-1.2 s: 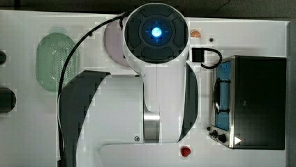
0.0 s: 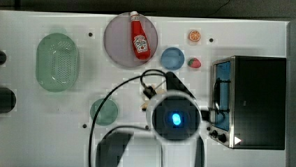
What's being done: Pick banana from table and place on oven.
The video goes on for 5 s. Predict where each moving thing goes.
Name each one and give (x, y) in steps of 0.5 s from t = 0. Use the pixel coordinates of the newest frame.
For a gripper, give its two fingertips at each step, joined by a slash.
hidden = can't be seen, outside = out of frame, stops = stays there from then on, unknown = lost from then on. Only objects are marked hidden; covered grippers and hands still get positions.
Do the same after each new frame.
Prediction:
peeled toy banana: (152, 99) (152, 99) (152, 99) (152, 99) (154, 94) (157, 88) (158, 84) hidden hidden hidden hidden
gripper: (171, 119)/(153, 97) (166, 110)/(152, 94) (164, 106)/(152, 92) (162, 105)/(153, 94) (155, 100)/(150, 94) (158, 93)/(152, 87) (175, 97)/(167, 87) (216, 110)/(210, 100) (262, 116)/(255, 107) (270, 106)/(262, 98) (273, 106)/(255, 91)

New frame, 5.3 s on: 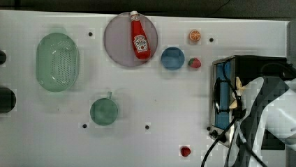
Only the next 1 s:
gripper: (272, 109)/(252, 93) (278, 118)/(251, 100) (227, 123)/(197, 97)

